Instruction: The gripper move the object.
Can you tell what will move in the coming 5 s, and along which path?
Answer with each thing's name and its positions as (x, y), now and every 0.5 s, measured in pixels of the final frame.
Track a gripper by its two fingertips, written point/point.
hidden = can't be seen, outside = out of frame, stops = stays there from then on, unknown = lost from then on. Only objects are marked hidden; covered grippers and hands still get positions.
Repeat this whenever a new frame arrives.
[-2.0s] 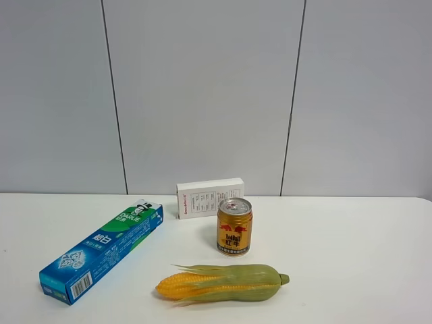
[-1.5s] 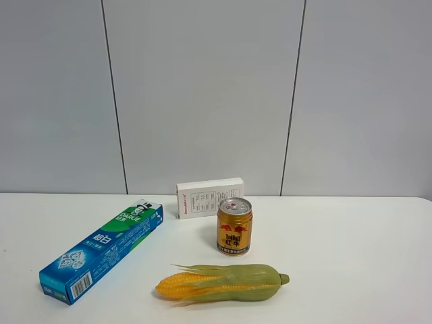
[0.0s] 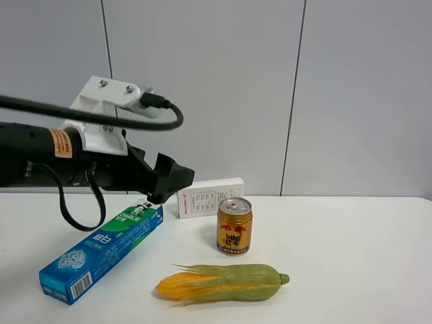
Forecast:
gold Red Bull can: (234, 226) (234, 226) (234, 226) (234, 226) (234, 226) (234, 226) (235, 226) (234, 226) (238, 219) (259, 191) (298, 193)
black robot gripper: (193, 176)/(171, 164) (210, 199)/(186, 182) (225, 219)/(200, 199) (237, 228)/(215, 206) (255, 234)/(232, 211) (259, 234)/(236, 212) (262, 234)/(241, 213) (259, 232)/(244, 216) (261, 222)/(248, 209) (284, 191)/(269, 179) (327, 194)/(309, 180)

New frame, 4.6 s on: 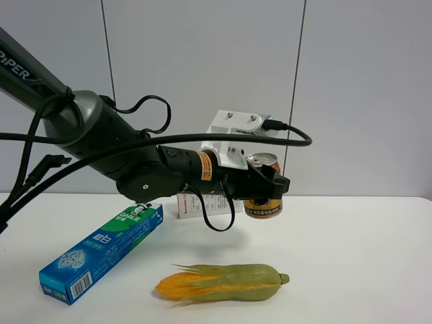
gold Red Bull can: (263, 186) (306, 193) (330, 218) (333, 243) (330, 255) (325, 260) stops
black robot gripper: (288, 184)/(273, 173) (336, 194)/(317, 180) (361, 223)/(342, 207) (363, 251)/(345, 233) (362, 256)/(345, 241) (371, 240)/(354, 225) (384, 165)/(368, 148) (262, 134)/(229, 121) (128, 115)/(86, 106) (6, 129)/(0, 119) outside

